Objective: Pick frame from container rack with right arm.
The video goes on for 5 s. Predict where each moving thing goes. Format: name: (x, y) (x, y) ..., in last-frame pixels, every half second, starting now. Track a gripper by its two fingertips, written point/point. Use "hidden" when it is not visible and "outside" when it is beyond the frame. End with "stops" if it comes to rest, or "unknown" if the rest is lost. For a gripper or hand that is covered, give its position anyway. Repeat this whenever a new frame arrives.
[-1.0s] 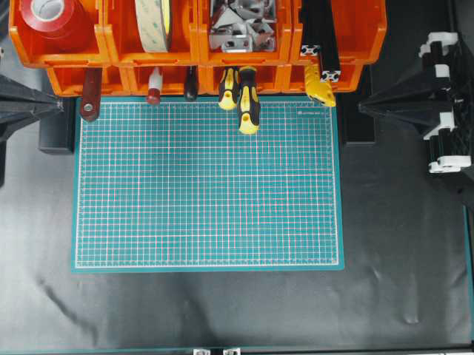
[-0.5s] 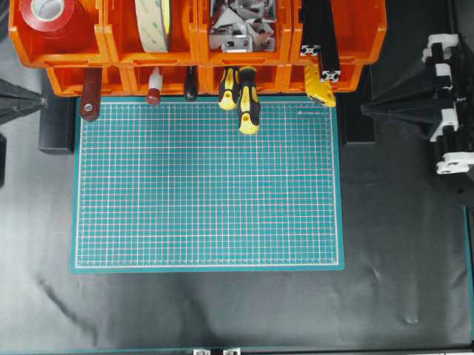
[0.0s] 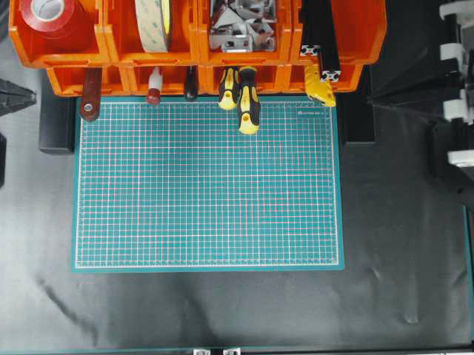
black aluminium extrusion frame: (327, 37) (327, 37) (327, 37) (327, 37) (327, 37) (329, 37) (341, 34) (305, 107) (262, 207) (237, 211) (217, 197)
robot's left gripper: (22, 82)/(21, 89) (22, 82)/(22, 89) (23, 82)/(22, 89) (23, 82)/(22, 89) (23, 82)/(22, 89) (24, 83)/(23, 90) (23, 83)/(23, 90) (20, 82)/(20, 89) outside outside outside
robot's right gripper: (373, 105)/(373, 96) (351, 100)/(352, 90) (346, 110)/(350, 93) (336, 124)/(347, 75) (321, 101)/(334, 51) (318, 95)/(326, 64) (329, 84)/(337, 63) (319, 148)/(324, 132) (278, 273)/(274, 267) (268, 271)/(257, 266) (233, 216)/(221, 208)

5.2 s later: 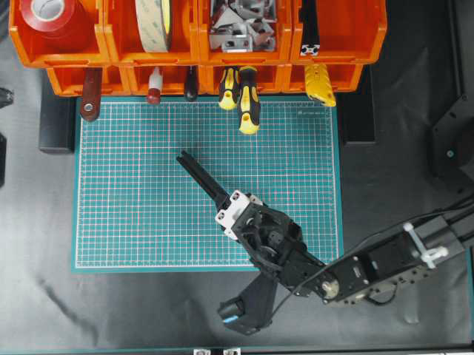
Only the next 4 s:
black aluminium extrusion frame: (211, 189) (212, 192) (219, 196) stops
robot's right gripper: (229, 214)/(217, 205) (231, 229)/(220, 217) (245, 256)/(220, 224) (238, 251)/(230, 201) (276, 228)/(269, 164) (359, 163)/(354, 98) (396, 134)/(395, 73) (399, 125)/(401, 65) (399, 125)/(401, 66)

